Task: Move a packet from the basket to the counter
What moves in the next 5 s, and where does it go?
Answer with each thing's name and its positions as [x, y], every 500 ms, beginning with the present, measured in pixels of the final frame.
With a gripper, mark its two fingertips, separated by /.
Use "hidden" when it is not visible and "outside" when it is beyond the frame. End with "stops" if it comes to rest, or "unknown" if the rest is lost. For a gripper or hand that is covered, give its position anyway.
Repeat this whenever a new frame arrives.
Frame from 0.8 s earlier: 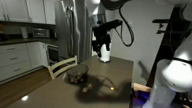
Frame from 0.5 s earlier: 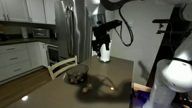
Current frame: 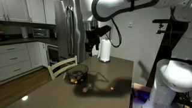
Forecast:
small clear-wrapped packet: [79, 77] [79, 77] [79, 78] [79, 78] [79, 78] [78, 79] [78, 78] [78, 73] [80, 65] [87, 63] [91, 62]
gripper: [97, 50]/[91, 56] [85, 54]/[81, 59] [79, 63]/[76, 67] [80, 72]/[77, 76] [80, 76]/[77, 80] [80, 79]/[78, 82] [80, 79]/[79, 81] [80, 72]/[78, 74] [82, 65]/[81, 66] [90, 63]/[88, 64] [94, 62]/[92, 62]

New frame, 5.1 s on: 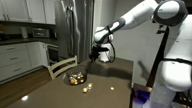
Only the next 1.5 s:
small clear-wrapped packet: [92, 62] [93, 66] [92, 69] [90, 71]
gripper: [94, 62]/[92, 63] [95, 66]/[93, 66] [96, 67]/[92, 67] [96, 65]/[89, 67]

